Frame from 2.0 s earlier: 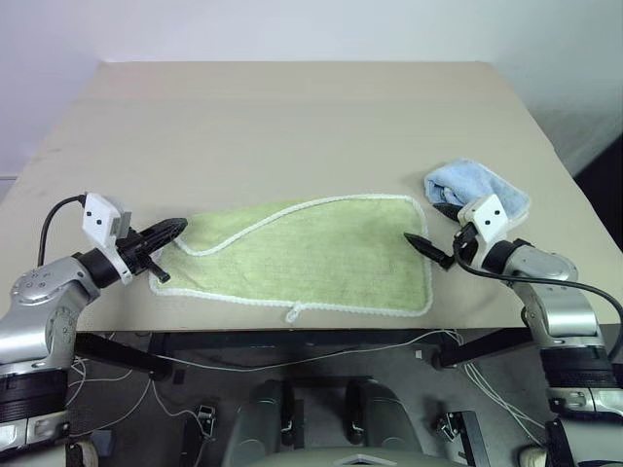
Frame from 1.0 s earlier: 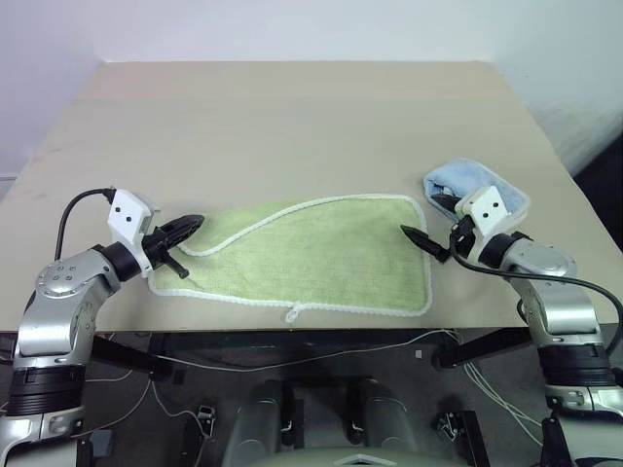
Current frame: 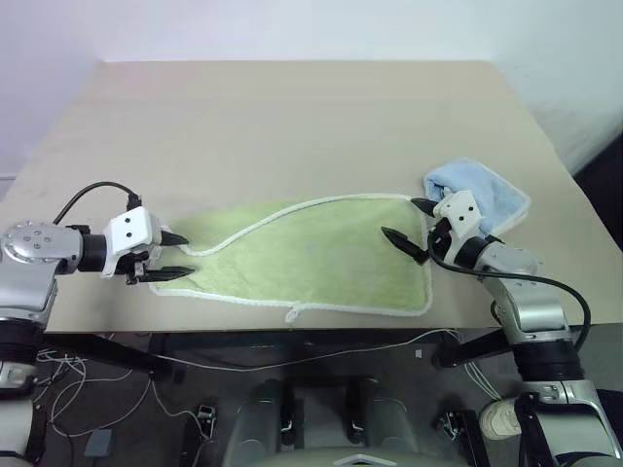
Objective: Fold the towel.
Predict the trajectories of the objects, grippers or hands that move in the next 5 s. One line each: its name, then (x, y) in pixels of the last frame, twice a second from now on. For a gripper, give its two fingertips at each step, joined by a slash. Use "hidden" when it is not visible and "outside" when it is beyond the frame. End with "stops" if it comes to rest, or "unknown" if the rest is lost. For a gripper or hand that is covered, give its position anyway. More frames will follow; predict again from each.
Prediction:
left gripper: (189, 241)/(196, 270) (198, 235)/(199, 264) (195, 226)/(196, 254) (192, 237)/(192, 244) (186, 228)/(190, 232) (170, 250)/(173, 254) (170, 250)/(173, 254) (173, 252)/(176, 256) (174, 257)/(177, 261) (175, 257)/(178, 261) (168, 215)/(172, 218)
right gripper: (410, 199)/(381, 228) (414, 207)/(384, 233) (413, 206)/(382, 232) (412, 205)/(382, 232) (410, 185)/(381, 216) (414, 179)/(389, 208) (402, 189)/(385, 222) (392, 186)/(375, 215) (386, 193)/(372, 213) (386, 197)/(382, 202) (399, 174)/(395, 180)

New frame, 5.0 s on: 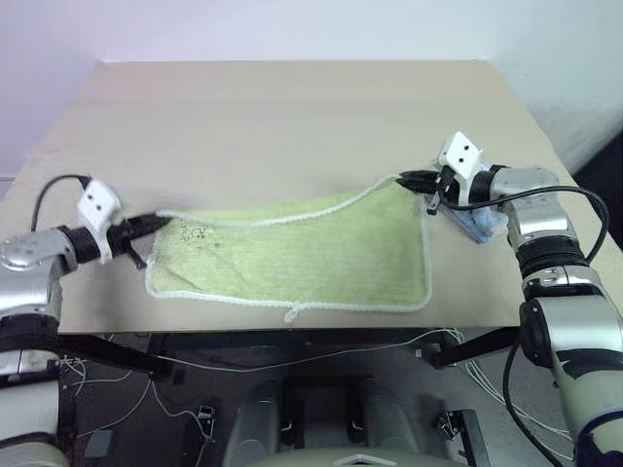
green towel with white trim: (300, 252) (289, 153) (288, 189) (290, 234) (289, 223) (289, 223) (289, 222) (288, 221) (288, 221) (288, 221) (295, 221)
left gripper: (168, 215)/(172, 218) (142, 100)/(146, 103) (139, 188)/(143, 191) (148, 250)/(152, 253) (148, 215)/(151, 218) (155, 206)/(163, 210) (138, 200)/(159, 206) (121, 195)/(154, 203) (154, 193)/(189, 209) (218, 205)/(245, 229) (231, 209)/(258, 234)
right gripper: (399, 174)/(395, 180) (429, 90)/(425, 94) (440, 174)/(436, 179) (436, 248)/(431, 256) (418, 200)/(414, 206) (409, 191)/(401, 197) (422, 193)/(405, 201) (435, 196)/(408, 206) (425, 216)/(403, 217) (400, 242)/(391, 232) (412, 245)/(402, 218)

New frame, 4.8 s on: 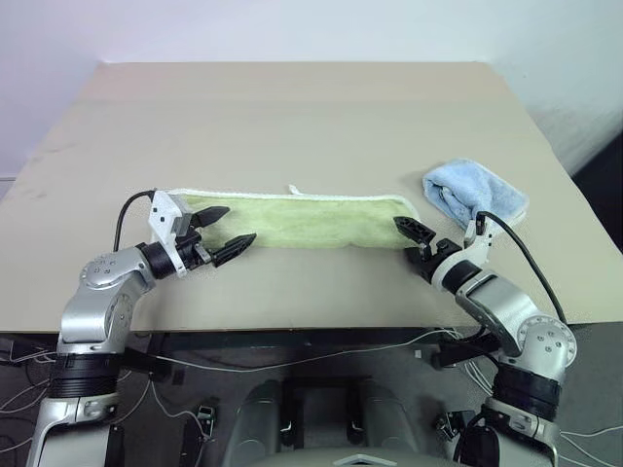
green towel with white trim: (288, 221) (304, 222) (320, 223) (321, 224) (295, 224) (290, 224) (290, 224) (290, 224) (292, 224) (294, 224) (288, 223)
left gripper: (231, 208)/(257, 233) (232, 211)/(258, 236) (233, 213)/(260, 238) (235, 216)/(263, 240) (244, 220)/(271, 243) (238, 230)/(265, 247) (221, 238)/(245, 235) (229, 247)/(239, 239) (223, 252)/(227, 227) (216, 241)/(219, 221) (205, 230)/(207, 222)
right gripper: (404, 249)/(393, 218) (423, 239)/(415, 218) (442, 229)/(437, 217) (423, 220)/(419, 215) (347, 237)/(343, 236) (349, 224)/(334, 234) (366, 190)/(355, 197) (341, 205)/(334, 212) (350, 182)/(344, 189) (367, 170)/(360, 176) (372, 175)/(365, 181)

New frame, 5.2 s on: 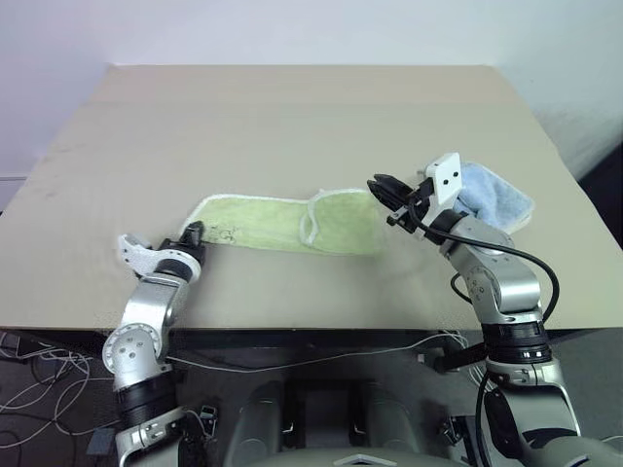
green towel with white trim: (284, 223) (237, 212) (265, 212) (265, 221) (263, 222) (262, 224) (261, 224) (261, 223) (263, 223) (269, 223) (274, 222)
left gripper: (199, 228)/(200, 222) (182, 189)/(184, 186) (283, 197)/(286, 197) (288, 223)/(291, 223) (270, 223)/(273, 222) (251, 223)/(255, 221) (236, 225)/(240, 220) (221, 227)/(227, 216) (218, 233)/(225, 215) (235, 246)/(242, 226) (243, 244)/(245, 236)
right gripper: (374, 175)/(367, 181) (377, 176)/(370, 182) (380, 176)/(374, 182) (368, 184)/(361, 190) (332, 202)/(328, 206) (297, 220)/(294, 223) (293, 221)/(289, 224) (318, 205)/(315, 208) (334, 195)/(331, 198) (337, 195)/(334, 198) (339, 195)/(336, 198)

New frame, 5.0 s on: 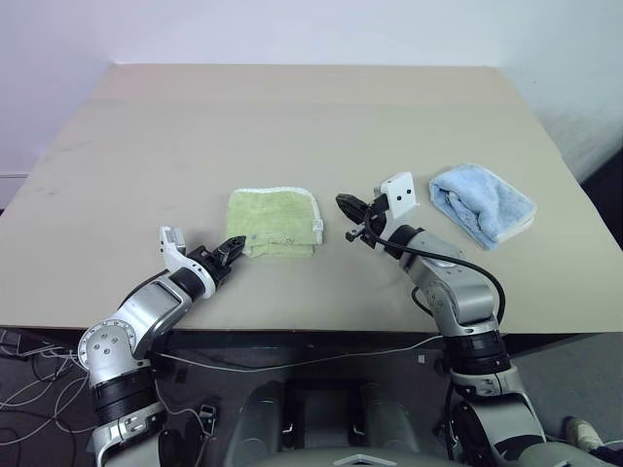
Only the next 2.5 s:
green towel with white trim: (274, 222) (240, 181) (77, 186) (77, 209) (78, 210) (72, 211)
left gripper: (243, 244)/(245, 236) (209, 178)/(209, 172) (45, 202)/(45, 197) (85, 242)/(84, 228) (141, 233)/(144, 206) (211, 188)/(250, 196)

